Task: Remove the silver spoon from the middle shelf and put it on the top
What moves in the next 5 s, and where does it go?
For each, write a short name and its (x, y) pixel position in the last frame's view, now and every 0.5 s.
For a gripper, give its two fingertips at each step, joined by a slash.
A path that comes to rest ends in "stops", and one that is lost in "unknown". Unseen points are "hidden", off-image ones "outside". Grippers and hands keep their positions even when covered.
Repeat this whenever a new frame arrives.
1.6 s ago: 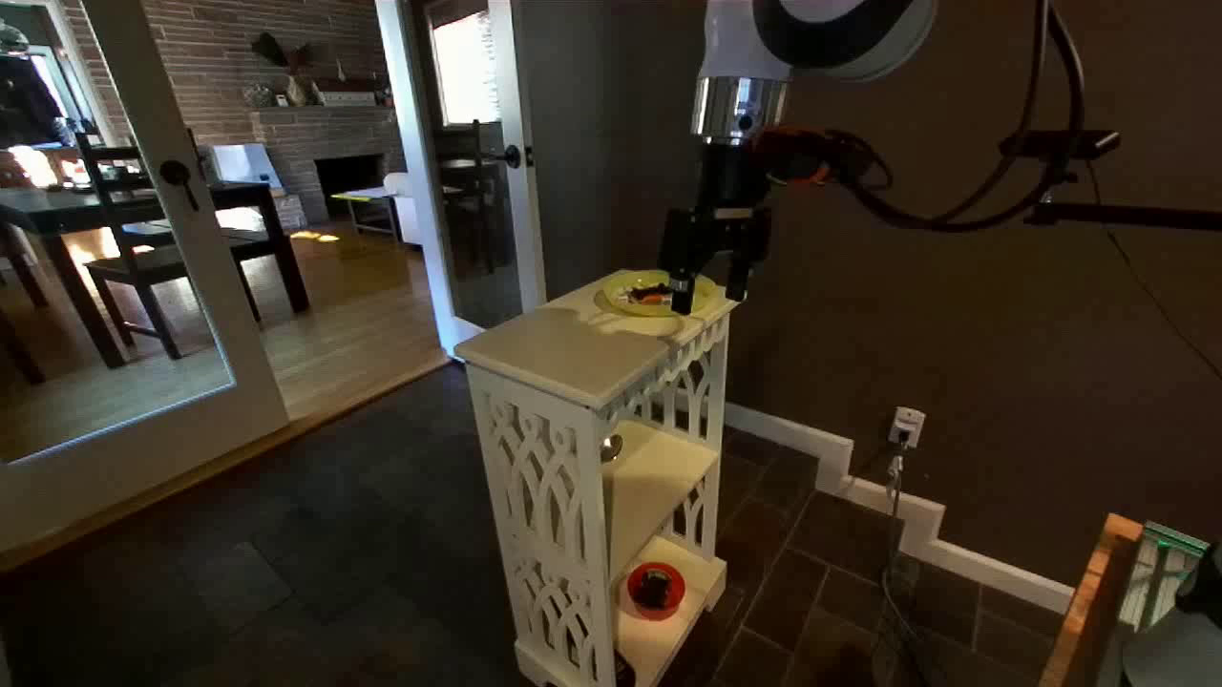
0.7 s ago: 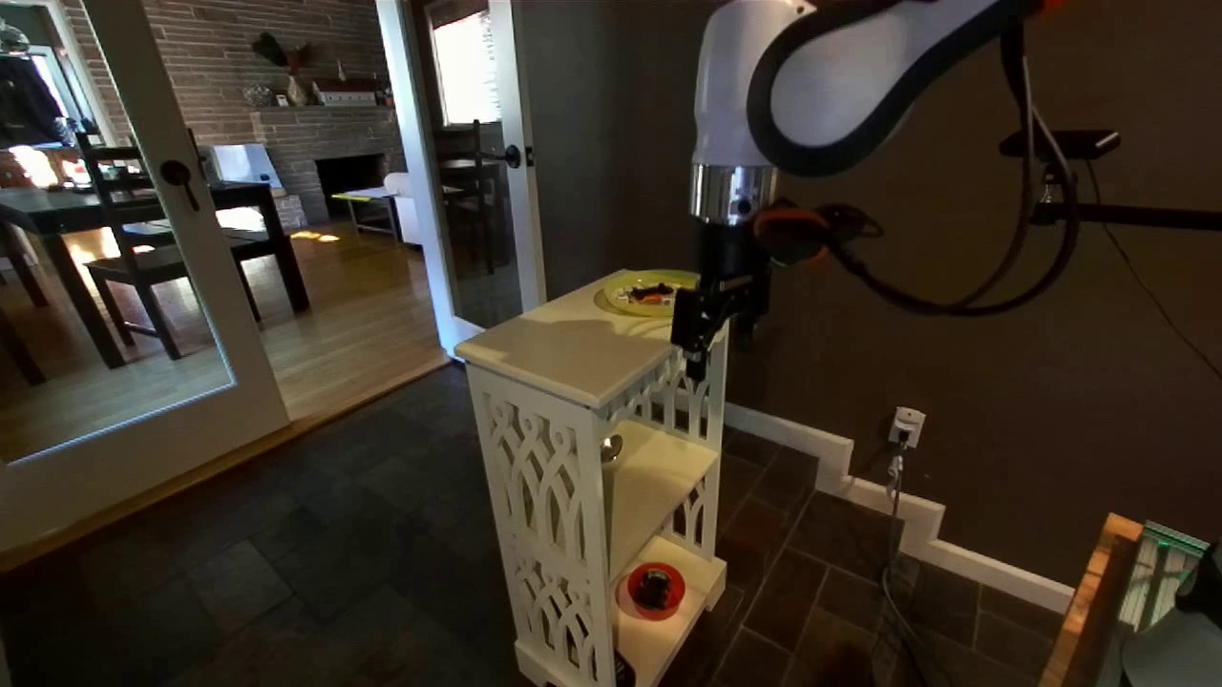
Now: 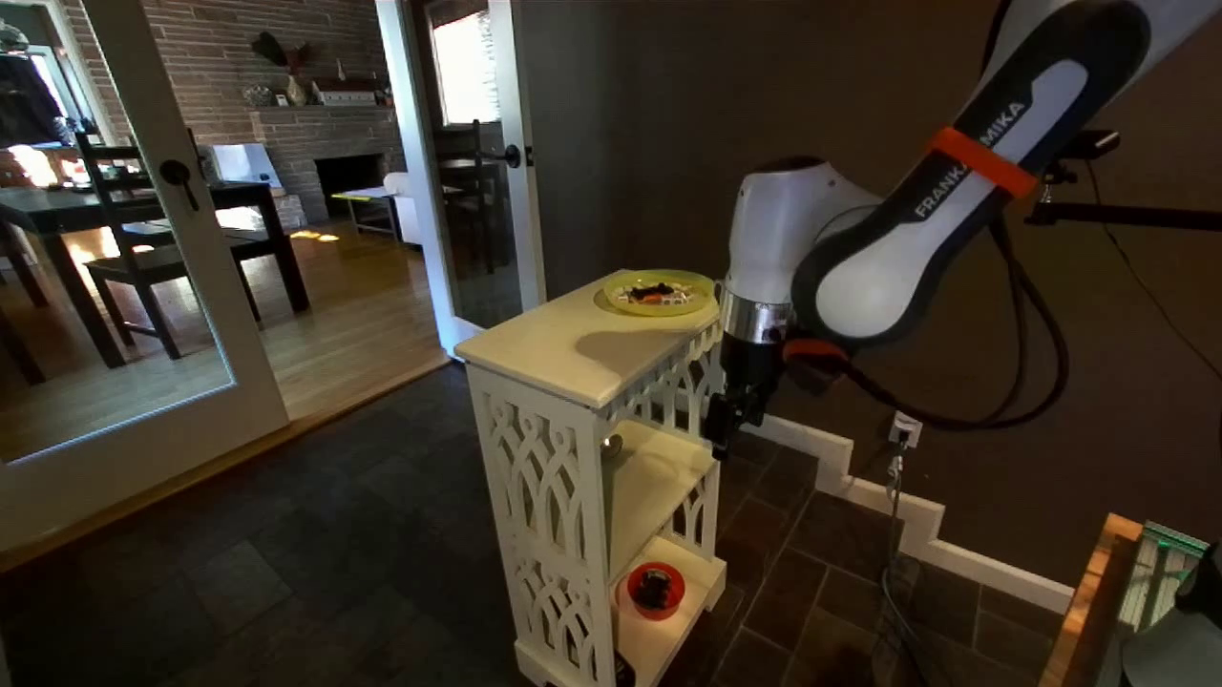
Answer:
gripper: (751, 422)/(721, 455) (760, 420)/(739, 458) (758, 420)/(738, 457) (740, 438)/(725, 476) (713, 453)/(702, 488) (680, 449)/(669, 482) (676, 459)/(664, 489) (695, 528)/(694, 560) (679, 507)/(678, 540) (650, 482)/(646, 515) (637, 478)/(631, 510)

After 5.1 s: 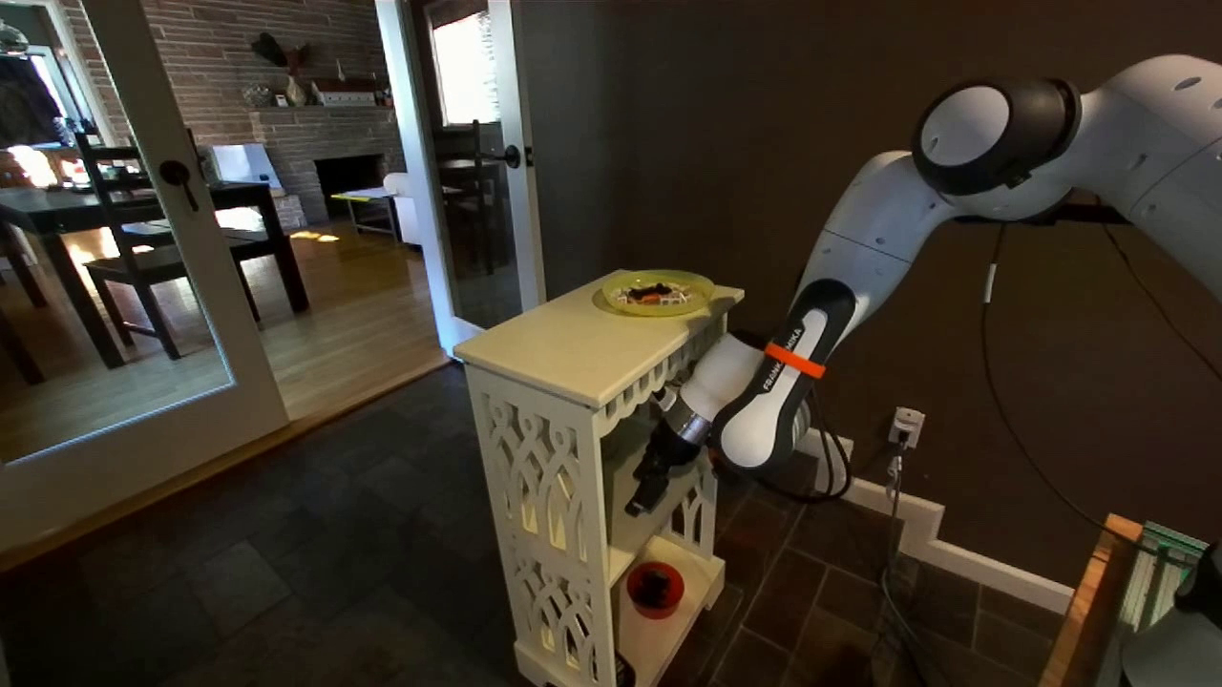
gripper: (637, 478)/(631, 510) (625, 470)/(616, 501) (615, 467)/(606, 501) (588, 460)/(577, 497) (576, 463)/(563, 499) (579, 471)/(562, 505) (582, 475)/(562, 506) (590, 477)/(569, 507) (615, 484)/(594, 515) (627, 484)/(607, 516) (629, 467)/(608, 499)

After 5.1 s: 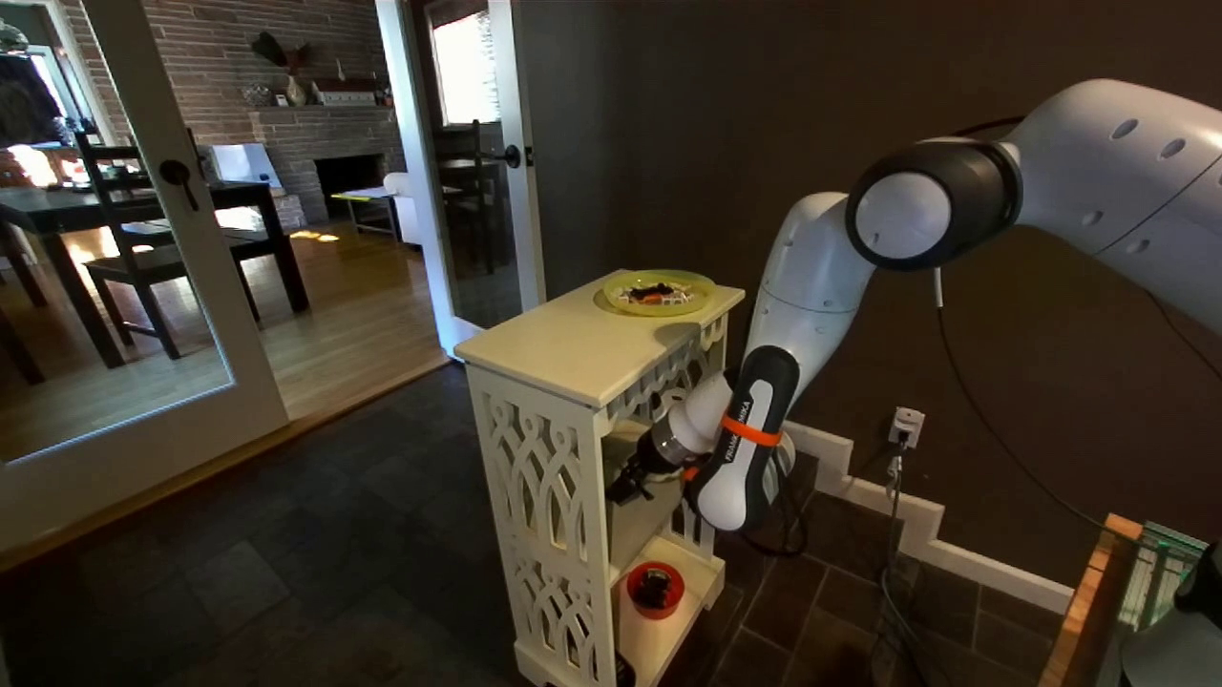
silver spoon: (607, 481) (607, 473) (609, 470) (614, 468) (618, 464) (627, 470) (638, 477) (654, 475) (670, 474) (715, 472) (779, 470)
gripper: (630, 465)/(608, 496) (637, 460)/(609, 484) (642, 460)/(615, 479) (633, 466)/(621, 473) (630, 466)/(627, 468) (631, 471)/(628, 473) (642, 480)/(639, 482) (661, 481)/(658, 483) (678, 480)/(675, 483) (719, 483)/(716, 485) (800, 497)/(795, 499)

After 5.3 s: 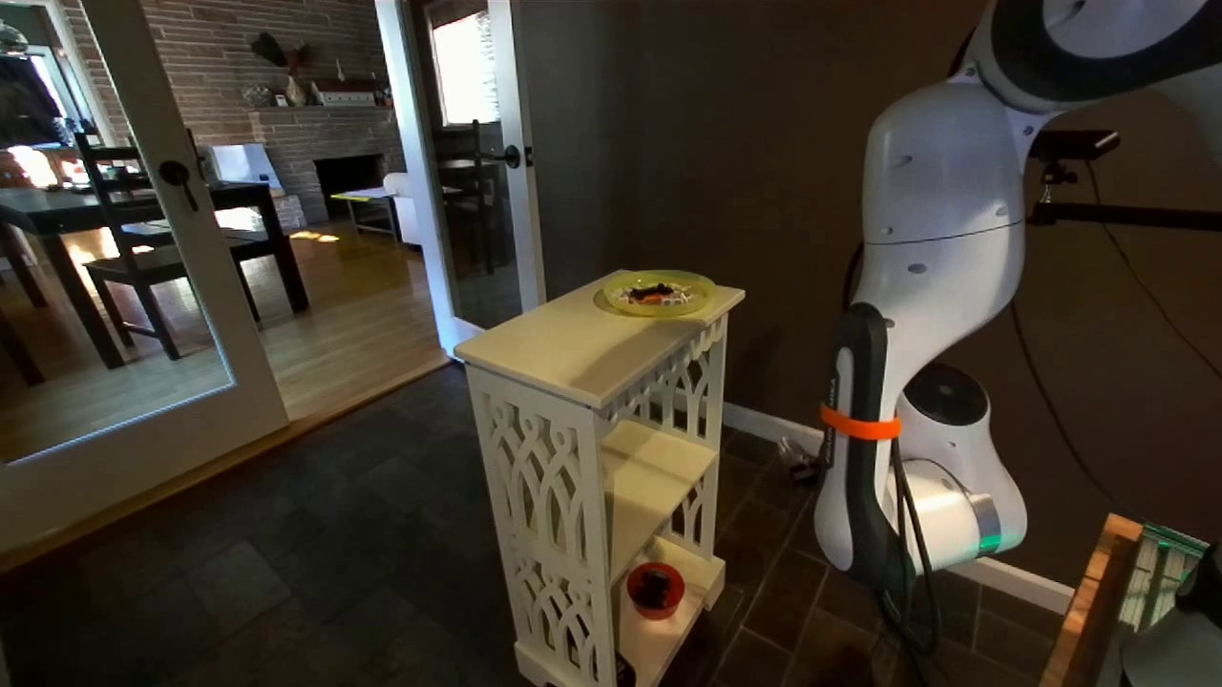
silver spoon: (813, 469) (824, 393) (819, 308) (776, 245) (673, 237) (601, 233) (586, 240) (595, 276) (594, 297) (595, 310) (593, 318)
gripper: (814, 481)/(809, 482) (820, 410)/(814, 411) (824, 326)/(818, 327) (783, 247)/(778, 250) (670, 230)/(666, 234) (603, 244)/(600, 247) (599, 245)/(596, 248) (609, 278)/(606, 281) (607, 298)/(604, 300) (605, 313)/(603, 316) (603, 323)/(600, 326)

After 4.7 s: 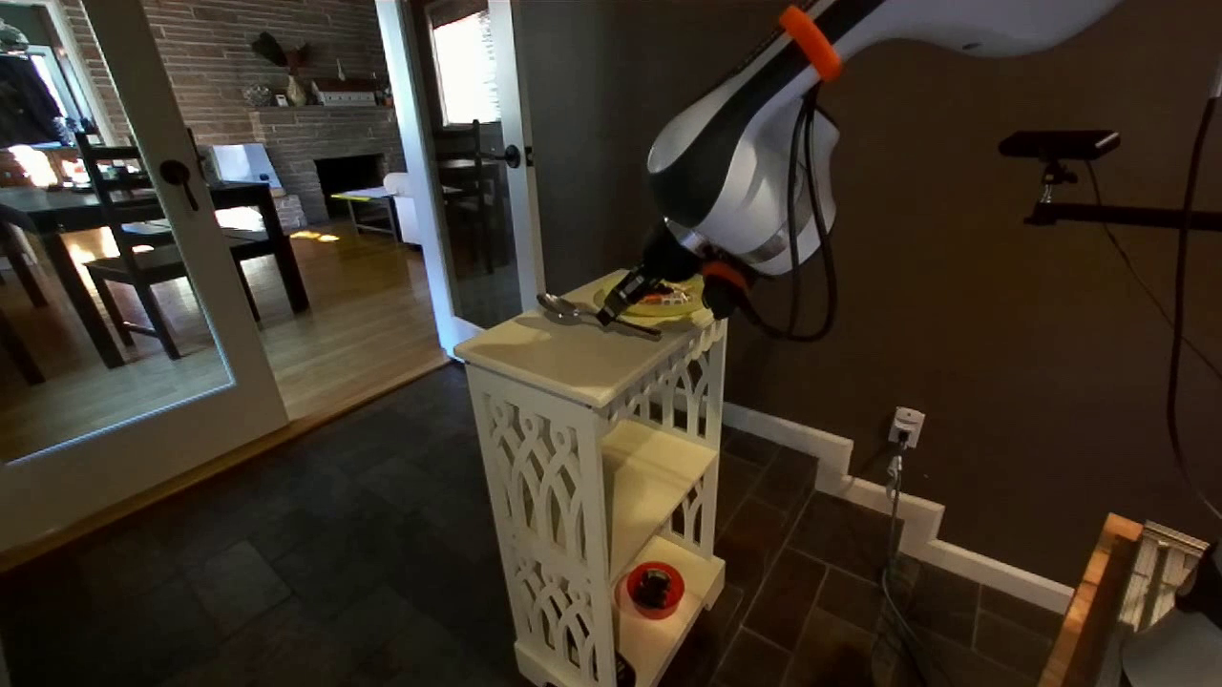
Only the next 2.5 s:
gripper: (605, 317)/(602, 320) (601, 322)/(599, 324) (587, 311)/(585, 313) (579, 311)/(576, 313) (586, 319)/(584, 321) (590, 317)/(581, 325)

